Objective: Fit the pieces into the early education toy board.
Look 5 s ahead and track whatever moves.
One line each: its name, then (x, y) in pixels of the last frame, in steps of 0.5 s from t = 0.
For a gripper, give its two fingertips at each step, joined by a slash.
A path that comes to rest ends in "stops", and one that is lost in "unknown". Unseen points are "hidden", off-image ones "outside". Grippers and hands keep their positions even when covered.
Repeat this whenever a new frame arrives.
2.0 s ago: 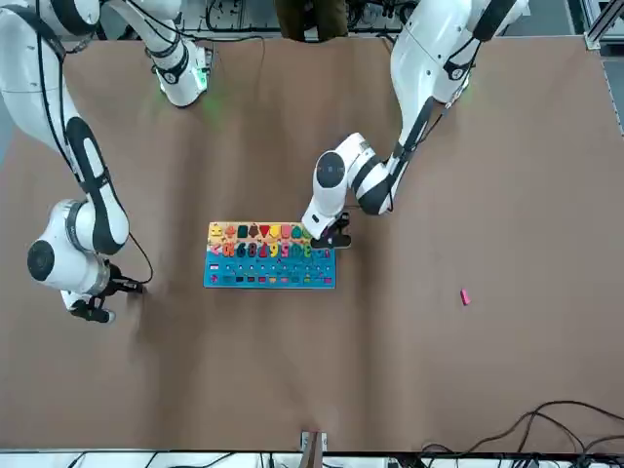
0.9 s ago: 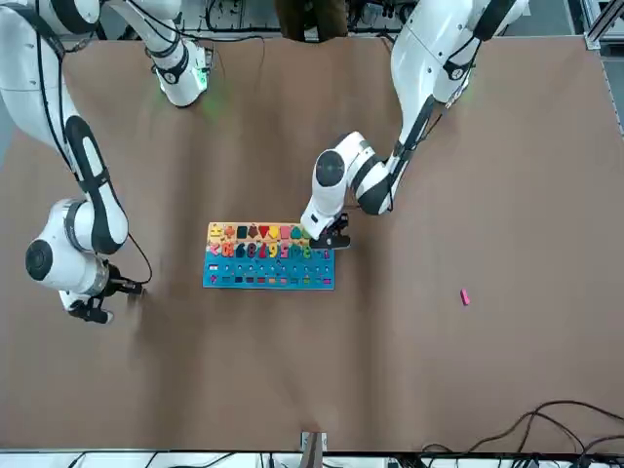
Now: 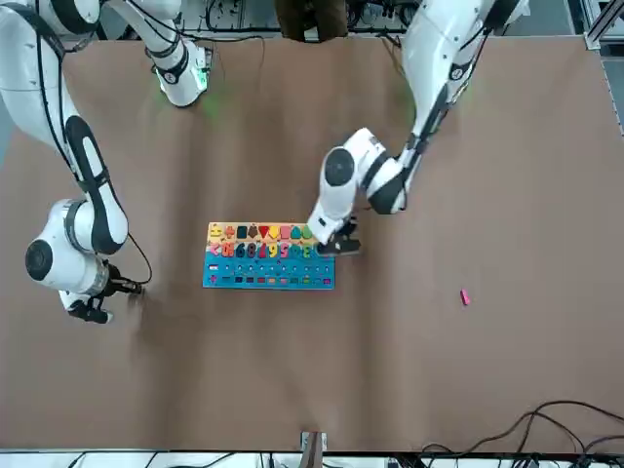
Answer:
left gripper: (136, 286)/(135, 292) (136, 286)/(135, 292) (136, 284)/(135, 290) (153, 281)/(153, 287) (171, 277)/(171, 283) (189, 271)/(189, 277) (207, 265)/(207, 271) (209, 262)/(209, 268) (212, 258)/(212, 264) stops
right gripper: (328, 238)/(340, 238) (376, 273)/(388, 272) (424, 292)/(436, 289) (445, 295)/(457, 292) (459, 297)/(470, 294) (459, 296)/(471, 293) (460, 294)/(472, 292) (461, 296)/(472, 293) stops

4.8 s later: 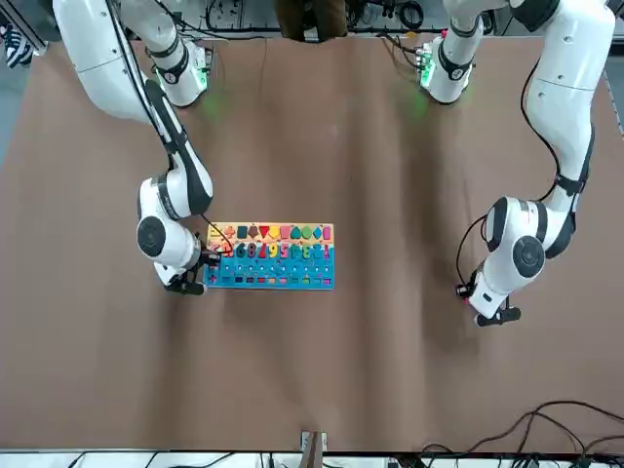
pink number one piece: (465, 297) (465, 297) (444, 291) (423, 284) hidden hidden hidden hidden hidden hidden hidden
right gripper: (462, 298)/(469, 296) (462, 298)/(469, 296) (441, 291)/(448, 290) (420, 284)/(427, 283) (377, 254)/(383, 254) (342, 240)/(348, 240) (331, 243)/(338, 244) (325, 249)/(331, 250) stops

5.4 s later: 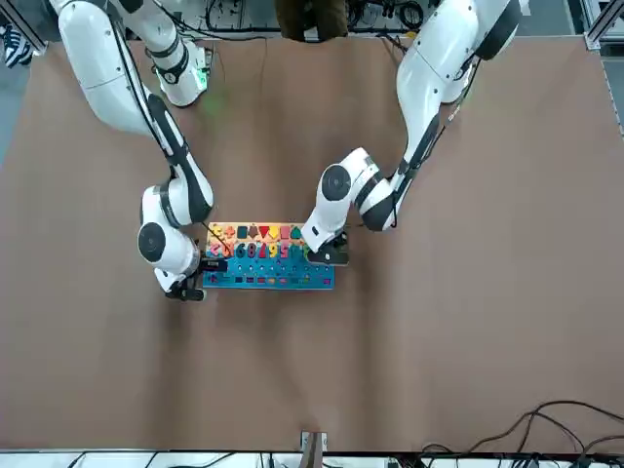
left gripper: (216, 263)/(216, 269) (216, 263)/(216, 269) (216, 263)/(216, 269) (216, 262)/(216, 270) (215, 261)/(215, 270) (204, 259)/(204, 267) (189, 258)/(189, 267) (156, 265)/(155, 275) (123, 256)/(120, 267) (98, 233)/(94, 243) (82, 231)/(78, 240)

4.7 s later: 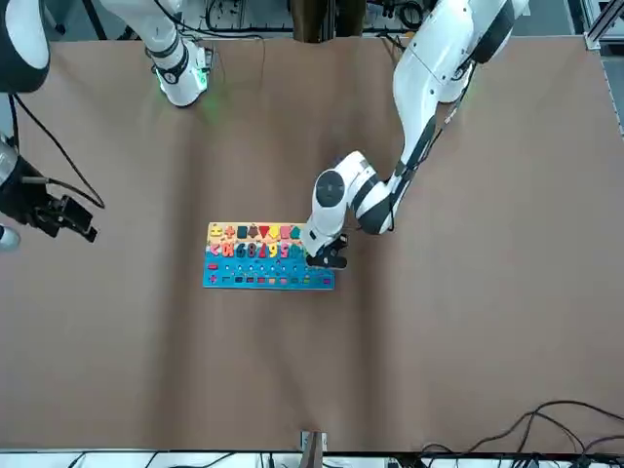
left gripper: (95, 230)/(91, 240) (73, 231)/(69, 241) (70, 230)/(66, 240) (67, 230)/(63, 241) (67, 229)/(63, 240) (67, 221)/(63, 231) stops

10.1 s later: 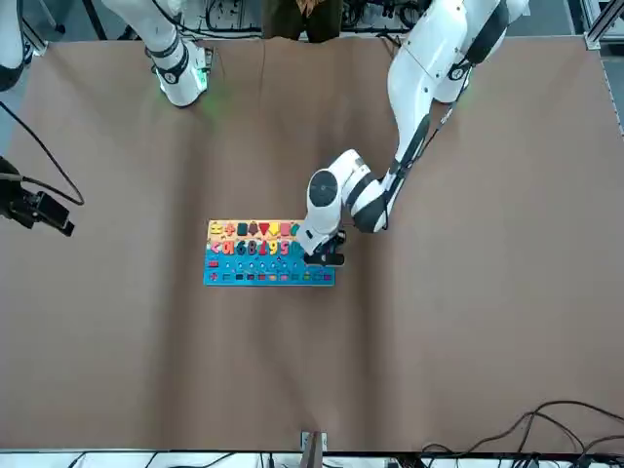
right gripper: (323, 249)/(330, 250) (321, 245)/(328, 246) (319, 242)/(326, 243) (317, 241)/(326, 242) (316, 241)/(328, 242) (316, 238)/(328, 239) (329, 243)/(342, 244) (345, 250)/(359, 251) (380, 259)/(396, 258) (446, 251)/(465, 241) (505, 216)/(527, 205)

